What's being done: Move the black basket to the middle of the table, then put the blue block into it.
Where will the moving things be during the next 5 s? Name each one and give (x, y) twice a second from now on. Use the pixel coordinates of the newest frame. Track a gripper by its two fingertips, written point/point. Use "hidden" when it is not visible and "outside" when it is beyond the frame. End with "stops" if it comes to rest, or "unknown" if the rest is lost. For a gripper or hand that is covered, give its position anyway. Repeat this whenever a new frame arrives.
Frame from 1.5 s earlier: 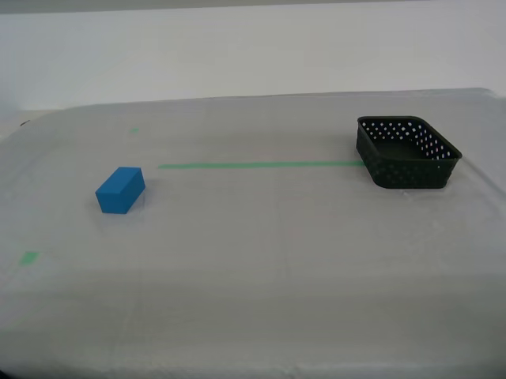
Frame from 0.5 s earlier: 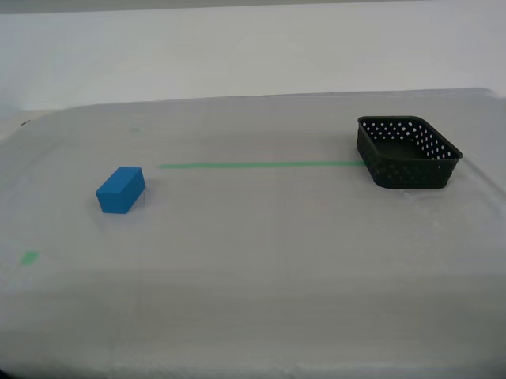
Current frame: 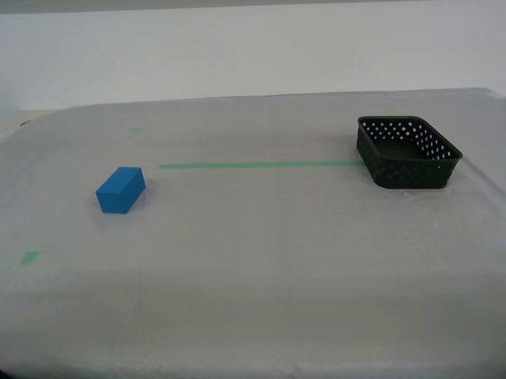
right gripper: outside outside outside outside (504, 11)/(504, 12) (492, 34)/(497, 35) (480, 48)/(484, 49) (475, 47)/(480, 48) (475, 46)/(480, 47) (473, 45)/(477, 46) (478, 45)/(483, 46)

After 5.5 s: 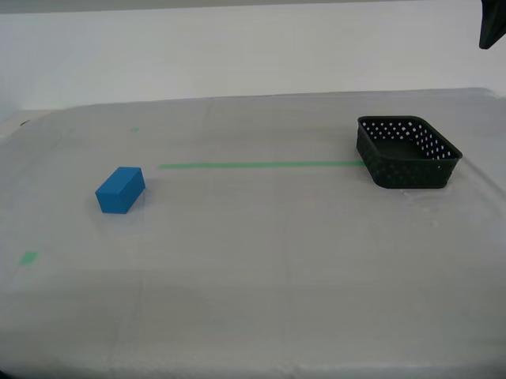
right gripper: (481, 47)/(485, 48) (479, 47)/(484, 47) (472, 46)/(490, 47) (466, 46)/(496, 47) (452, 43)/(497, 47) (443, 46)/(497, 51) (444, 55)/(500, 57) (429, 86)/(480, 87) (418, 114)/(465, 113) (412, 133)/(457, 131) (408, 142)/(452, 141)

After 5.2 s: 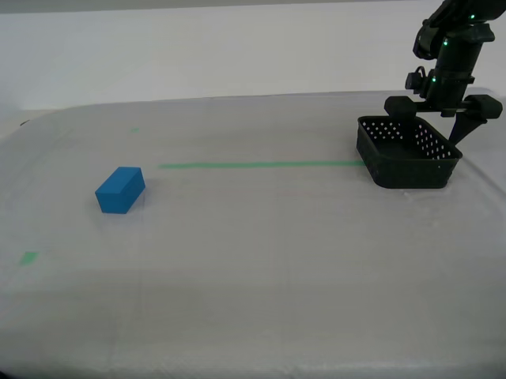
black perforated basket: (407, 152) (407, 152) (407, 151) (407, 150) (406, 149) (399, 120) (376, 100) (341, 102) (312, 104) (287, 106) (286, 104)
right gripper: (407, 146)/(450, 144) (407, 148)/(449, 145) (414, 146)/(443, 144) (420, 144)/(437, 143) (427, 142)/(431, 142) (421, 111)/(425, 111) (401, 91)/(405, 92) (370, 93)/(374, 94) (345, 94)/(349, 95) (325, 95)/(330, 96) (324, 93)/(328, 94)

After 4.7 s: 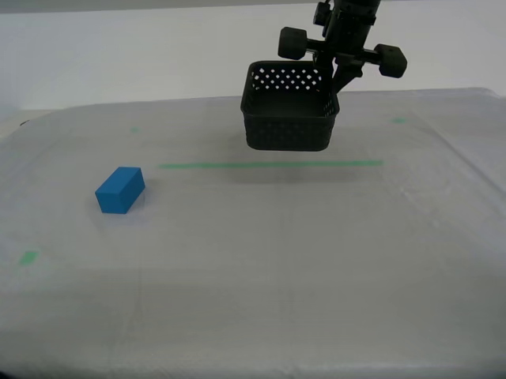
black perforated basket: (290, 107) (283, 113) (277, 132) (274, 145) (275, 148) (277, 150) (277, 155) stops
right gripper: (328, 95)/(333, 96) (320, 101)/(325, 102) (311, 121)/(316, 121) (306, 135)/(310, 135) (308, 136)/(312, 136) (309, 137)/(313, 137) (304, 140)/(317, 141) (297, 137)/(325, 138) (295, 128)/(332, 128) (297, 115)/(343, 115) (333, 77)/(381, 76)

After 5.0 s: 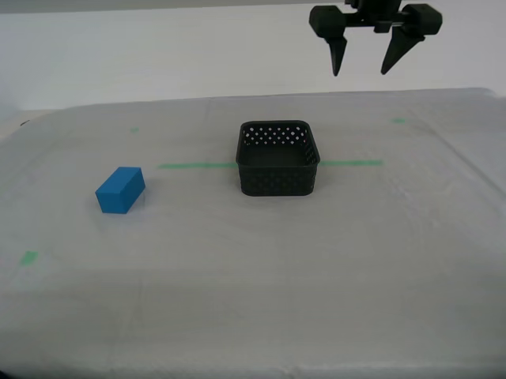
right gripper: (335, 75)/(383, 73) (384, 58)/(433, 56) (429, 55)/(481, 54) (438, 77)/(488, 76) (436, 81)/(486, 81) stops

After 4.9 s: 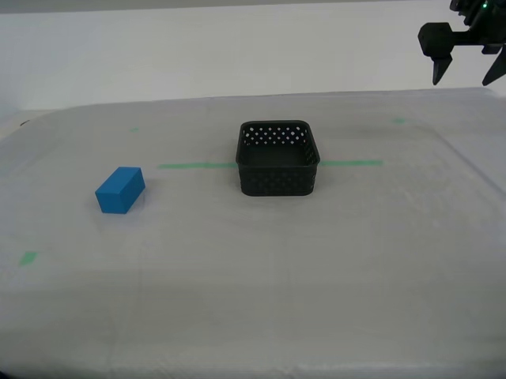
left gripper: outside outside (0, 37)/(51, 30) (19, 58)/(80, 52) (45, 85)/(105, 81) (64, 116)/(120, 111) (76, 141)/(129, 136) (85, 157)/(136, 151) (95, 173)/(144, 167) (105, 186)/(150, 181) (106, 189)/(148, 185)

